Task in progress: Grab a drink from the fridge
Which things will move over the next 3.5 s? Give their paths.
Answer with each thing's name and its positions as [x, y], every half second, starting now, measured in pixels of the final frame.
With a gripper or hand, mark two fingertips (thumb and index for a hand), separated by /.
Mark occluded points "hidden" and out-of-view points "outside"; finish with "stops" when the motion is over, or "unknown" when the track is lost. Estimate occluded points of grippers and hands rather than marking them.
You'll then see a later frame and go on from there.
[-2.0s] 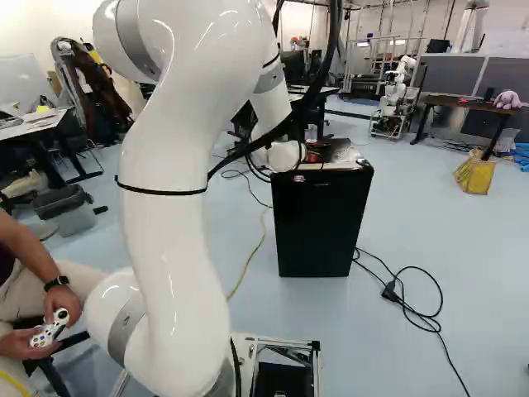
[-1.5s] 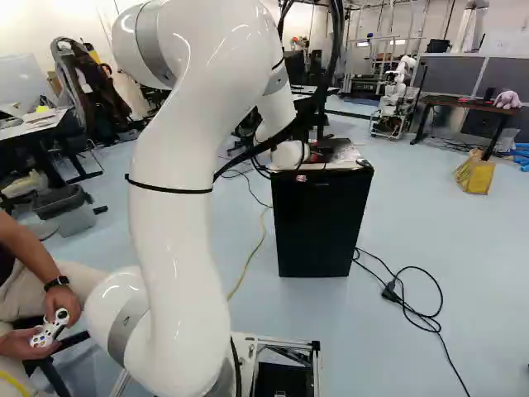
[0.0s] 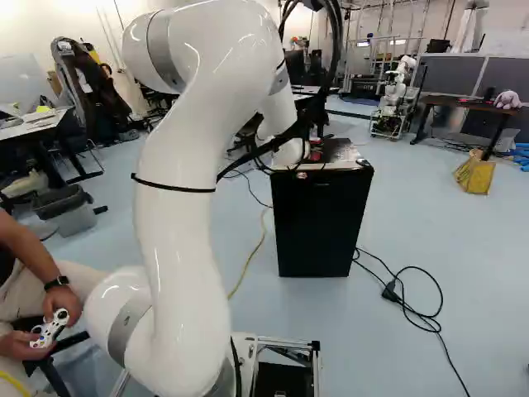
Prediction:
red soda can: [315, 149] [315, 142] [315, 139] [307, 141] [300, 144] [284, 152] [267, 165] [254, 179]
white game controller: [50, 328] [50, 328] [50, 328] [48, 325] [45, 322] [44, 314] [44, 306] hidden
robot gripper: [311, 147]/[323, 151] [310, 141]/[322, 144] [310, 136]/[322, 140] [303, 139]/[316, 142] [296, 141]/[309, 144] [280, 149]/[293, 152] [262, 160]/[277, 164] [249, 173]/[266, 177]
human hand on the left: [40, 336]/[55, 343] [42, 337]/[56, 343] [44, 342]/[58, 344] [41, 337]/[55, 340] [39, 332]/[53, 336] [38, 323]/[54, 328] [36, 312]/[55, 320] outside
human hand on the right: [48, 320]/[69, 326] [48, 320]/[69, 326] [50, 323]/[69, 326] [49, 317]/[66, 322] [47, 312]/[63, 318] [48, 304]/[63, 311] outside outside

